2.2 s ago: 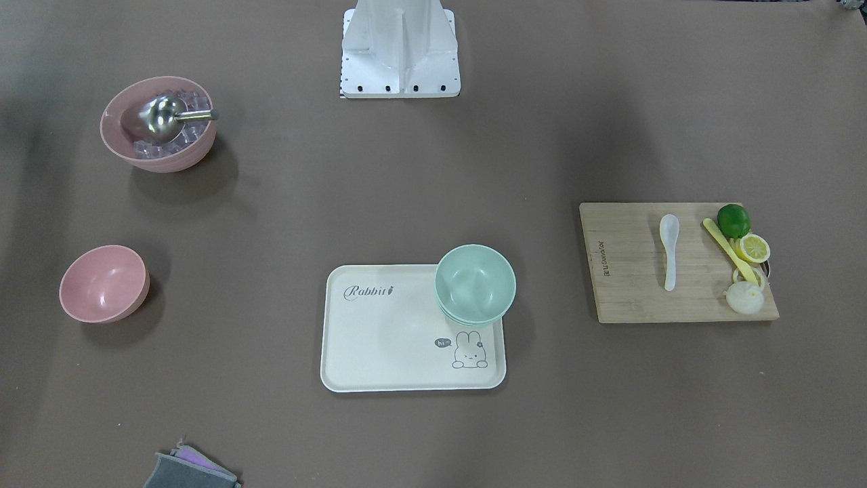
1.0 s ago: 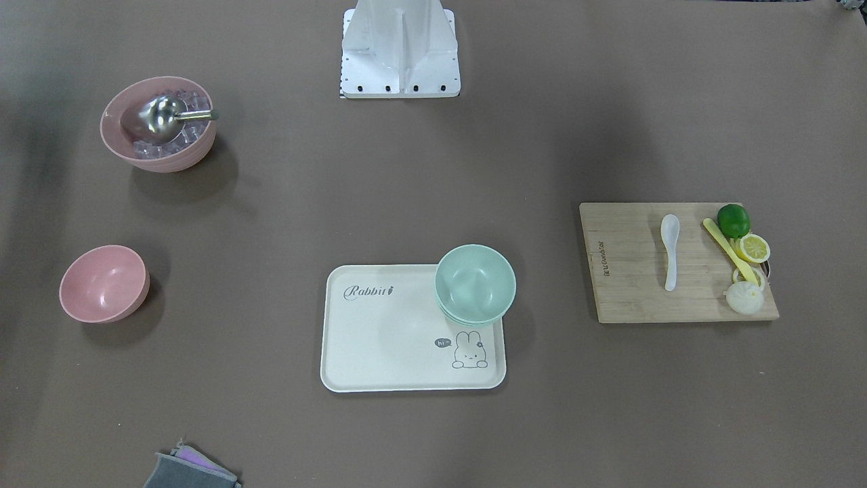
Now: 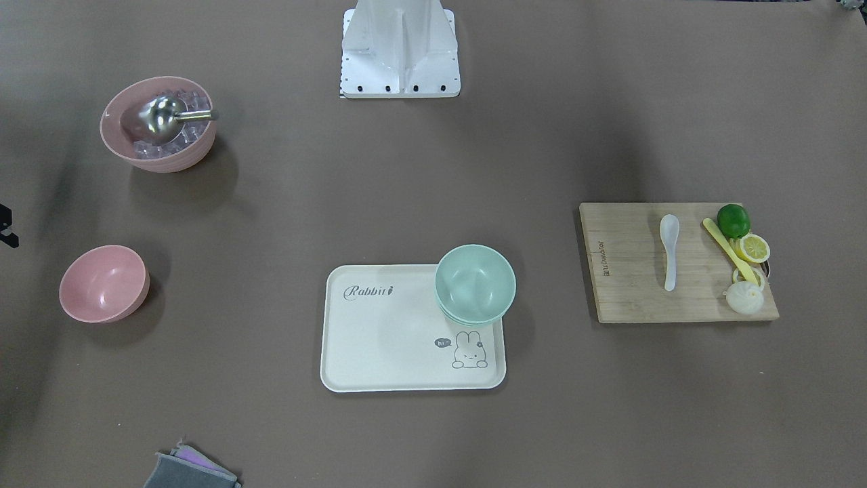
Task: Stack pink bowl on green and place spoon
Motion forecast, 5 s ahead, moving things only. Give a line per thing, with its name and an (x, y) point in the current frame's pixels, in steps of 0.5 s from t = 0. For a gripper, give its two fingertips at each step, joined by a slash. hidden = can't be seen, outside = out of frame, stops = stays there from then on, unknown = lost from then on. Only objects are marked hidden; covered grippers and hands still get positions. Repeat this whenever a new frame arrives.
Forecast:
small pink bowl: (104, 283) (104, 283) (104, 283) (106, 283) (109, 282) (138, 285) (238, 294) (337, 288) (435, 272) (454, 274) (468, 277)
robot's right gripper: (17, 245)/outside (71, 259)/(15, 281) (86, 279)/(31, 294) (88, 286)/(44, 296) (78, 291)/(61, 294) (86, 299)/(83, 299) (176, 313)/(174, 313) (315, 290)/(313, 290) (410, 271)/(408, 271) (438, 272)/(435, 272) (436, 276)/(434, 276)

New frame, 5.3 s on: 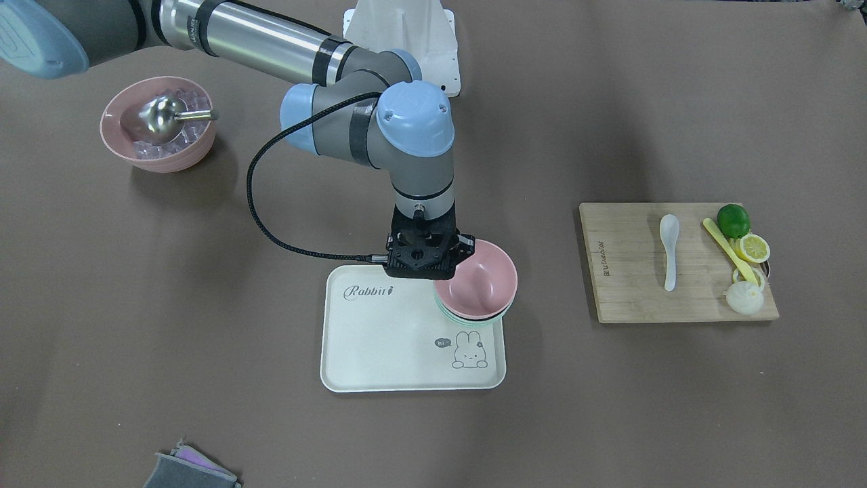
robot's left gripper: outside outside outside outside outside outside/(830, 241) (746, 272)/(697, 262) (698, 275)/(651, 266) (694, 273)/(655, 265) (681, 272)/(663, 268) (679, 270)/(665, 267)
robot's right gripper: (435, 277)/(433, 277) (438, 273)/(435, 273) (437, 273)/(435, 273) (439, 277)/(435, 277) (452, 282)/(410, 281) (384, 310)/(328, 312) (255, 329)/(195, 339) (107, 325)/(39, 340) (23, 310)/outside outside outside

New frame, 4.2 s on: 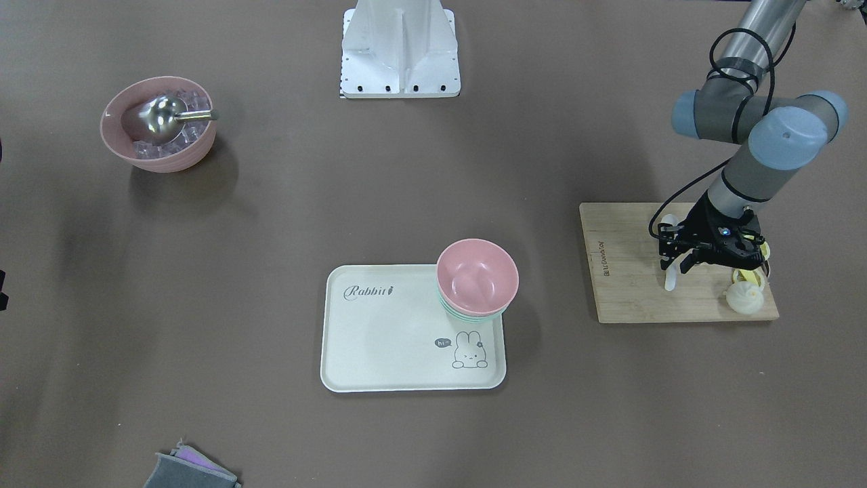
white spoon: (669, 249) (669, 249) (668, 248) (663, 248) (638, 249) (607, 254) (560, 270) (512, 286) (474, 298) stops
robot's left gripper: (686, 273)/(659, 267) (681, 271)/(664, 268) (678, 270)/(664, 267) (669, 266)/(661, 264) (648, 264)/(639, 262) (562, 267)/(553, 267) (488, 289)/(478, 289) (476, 303)/(467, 304) (473, 305)/(464, 306) (496, 294)/(448, 293) (589, 287)/(535, 277)
robot's right gripper: (5, 305)/outside outside outside outside outside outside outside stops

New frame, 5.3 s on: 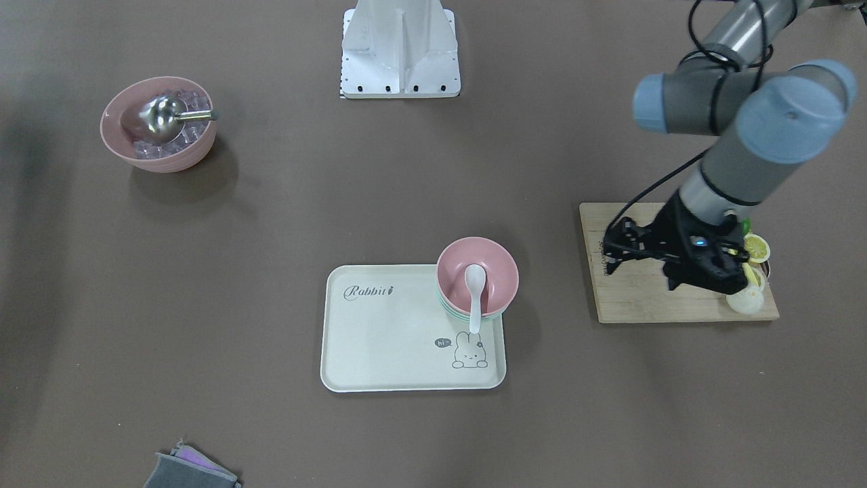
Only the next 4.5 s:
robot's left gripper: (687, 286)/(630, 269) outside/(821, 238) outside outside outside outside outside stops

